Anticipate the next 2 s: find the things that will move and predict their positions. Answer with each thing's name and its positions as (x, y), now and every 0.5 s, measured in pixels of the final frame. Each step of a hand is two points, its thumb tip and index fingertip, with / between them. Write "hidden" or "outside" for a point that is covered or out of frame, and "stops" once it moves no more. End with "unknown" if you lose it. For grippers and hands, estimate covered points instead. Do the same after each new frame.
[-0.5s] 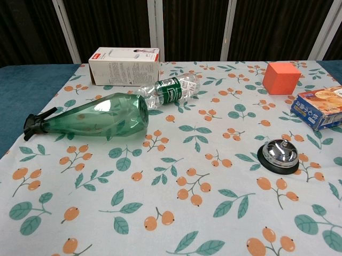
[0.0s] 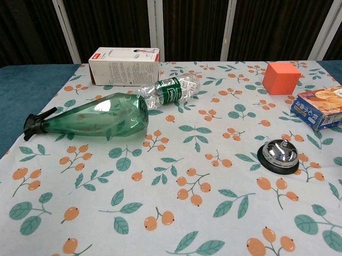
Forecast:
robot hand with orange fingertips: outside (341, 150)/(298, 119) (323, 158)/(284, 131) (317, 174)/(279, 145) (325, 142)/(292, 107)

